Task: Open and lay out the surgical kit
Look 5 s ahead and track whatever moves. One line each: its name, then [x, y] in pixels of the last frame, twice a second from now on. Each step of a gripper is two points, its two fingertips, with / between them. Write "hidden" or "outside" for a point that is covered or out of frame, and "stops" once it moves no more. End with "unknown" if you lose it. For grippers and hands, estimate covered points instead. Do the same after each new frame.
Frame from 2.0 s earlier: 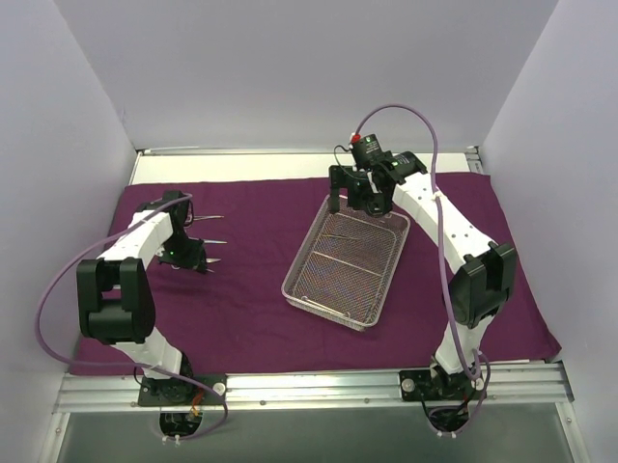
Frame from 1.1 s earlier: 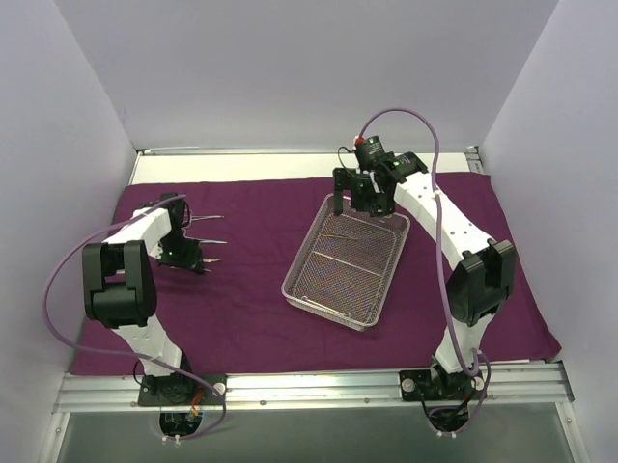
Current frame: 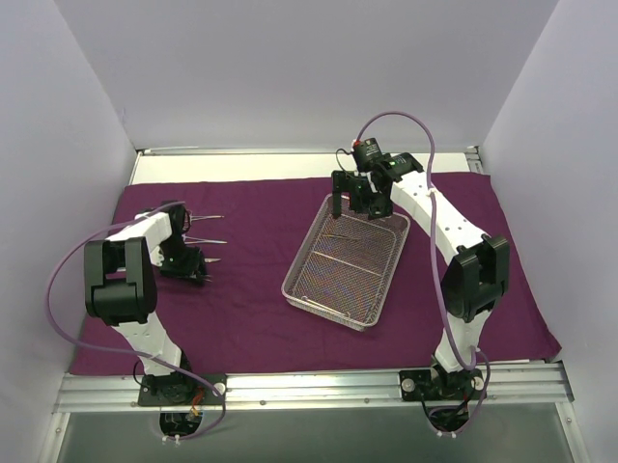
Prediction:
robot's left gripper: [202, 287]/[204, 277] [194, 271]/[201, 250] [145, 255]/[165, 236] [127, 262]/[149, 247] [134, 260]/[155, 247] [135, 260]/[157, 248] [135, 259]/[158, 246] [130, 256]/[155, 240] [116, 245]/[142, 225] [132, 258]/[152, 241] [177, 244]/[205, 226]
robot's right gripper: [336, 218]/[368, 219] [333, 219]/[364, 219] [281, 214]/[311, 208] [268, 234]/[295, 226] [272, 237]/[298, 228] [276, 229]/[303, 221] [279, 224]/[305, 217] [280, 219]/[305, 211] [267, 193]/[289, 189] [228, 248]/[232, 245] [333, 194]/[354, 196]

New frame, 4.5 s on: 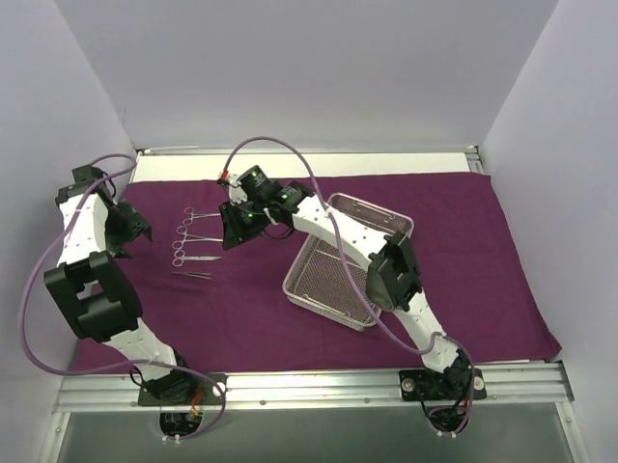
slim steel tweezers: hidden hidden hidden [343, 236] [343, 236] [344, 240] [341, 224] [323, 214] [315, 223] hidden hidden
robot's left gripper: [132, 258]/[152, 241] [178, 244]/[206, 226] [192, 229]/[223, 218] [201, 228]/[231, 218] [208, 226]/[238, 218] [212, 225]/[241, 218] [215, 220]/[244, 213] [272, 219]/[303, 223] [272, 211]/[301, 218] [292, 219]/[319, 231] [297, 218]/[317, 227]
robot's right gripper: [228, 248]/[232, 245] [334, 194]/[354, 196] [346, 215]/[359, 226] [350, 238]/[356, 247] [351, 233]/[355, 241] [354, 239]/[355, 240] [353, 218]/[353, 218] [323, 202]/[323, 202] [322, 212]/[322, 212] [320, 214]/[320, 214] [319, 218]/[319, 218]

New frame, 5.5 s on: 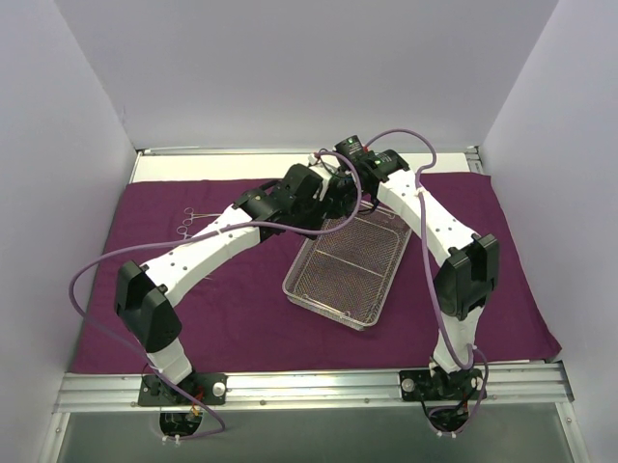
robot's left gripper: [296, 218]/[317, 228] [304, 226]/[310, 230] [301, 226]/[301, 226] [231, 227]/[231, 227] [182, 282]/[182, 282] [189, 307]/[189, 307] [187, 298]/[187, 298] [185, 297]/[185, 297] [186, 300]/[186, 300] [186, 303]/[186, 302] [186, 306]/[188, 302]
robot's right gripper: [318, 218]/[318, 218] [316, 217]/[316, 218] [312, 210]/[323, 220] [348, 190]/[367, 206] [313, 212]/[337, 219] [313, 221]/[337, 225] [313, 224]/[337, 229] stops

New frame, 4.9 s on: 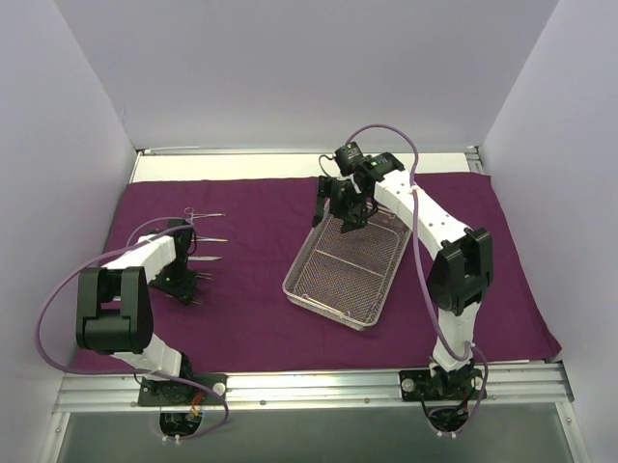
flat-handled steel tweezers: [344, 316] [344, 316] [344, 316] [344, 316] [344, 316] [345, 316] [348, 316] [351, 316] [325, 256] [292, 215] [292, 202]
robot's left gripper: [186, 305]/[188, 302] [185, 308]/[188, 302] [181, 311]/[189, 294] [177, 301]/[194, 276] [189, 296]/[214, 274] [187, 277]/[219, 263] [195, 272]/[228, 262] [197, 269]/[231, 261] [208, 263]/[241, 254] [258, 225]/[274, 216] [272, 209]/[283, 201]
robot's right gripper: [316, 227]/[340, 232] [316, 227]/[340, 232] [316, 228]/[340, 233] [335, 250]/[356, 254] [346, 274]/[357, 274] [353, 279]/[366, 284] [356, 307]/[368, 311] [363, 320]/[365, 321] [338, 265]/[338, 265] [294, 232]/[294, 232] [295, 222]/[295, 222]

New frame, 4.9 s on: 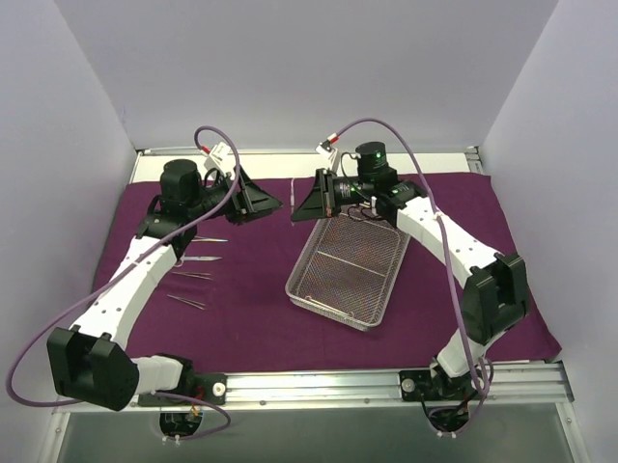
flat-handled steel tweezers: [293, 202] [290, 204] [287, 206] [284, 213] [278, 228] [273, 243] [268, 256] [268, 256] [268, 257] [269, 254] [270, 243]
robot's left gripper: [271, 210]/[282, 202] [282, 205]/[290, 201] [289, 206]/[292, 204] [288, 212]/[288, 212] [270, 235]/[270, 235] [276, 245]/[276, 245] [277, 251]/[277, 251] [277, 257]/[277, 257] [277, 257]/[277, 257] [267, 254]/[276, 258] [267, 256]/[275, 259]
robot's right gripper: [295, 221]/[295, 221] [292, 227]/[292, 227] [289, 228]/[289, 228] [291, 229]/[294, 229] [300, 225]/[306, 223] [285, 231]/[290, 228] [275, 241]/[277, 238] [275, 244]/[275, 243] [275, 244]/[275, 244] [278, 235]/[278, 235] [276, 223]/[277, 223]

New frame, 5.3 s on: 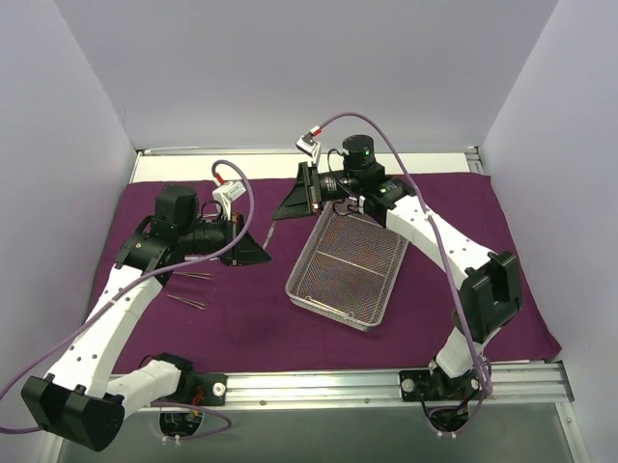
flat-handled steel tweezers: [267, 238] [257, 247] [254, 268] [253, 287] [253, 306] [253, 310] [253, 313] [254, 312] [256, 299] [235, 291] [203, 309]
robot's left gripper: [271, 258]/[271, 258] [256, 274]/[256, 274] [251, 310]/[251, 310] [250, 325]/[250, 325] [250, 329]/[250, 329] [247, 334]/[247, 334] [245, 336]/[245, 336] [238, 323]/[247, 332] [210, 305]/[231, 314] [137, 264]/[176, 258] [144, 254]/[182, 247]
robot's right gripper: [277, 222]/[277, 222] [288, 234]/[297, 224] [271, 258]/[270, 242] [261, 299]/[258, 288] [262, 305]/[260, 295] [262, 307]/[261, 305] [261, 312]/[261, 310] [264, 313]/[264, 312] [271, 296]/[271, 295] [237, 291]/[237, 290] [205, 311]/[205, 310]

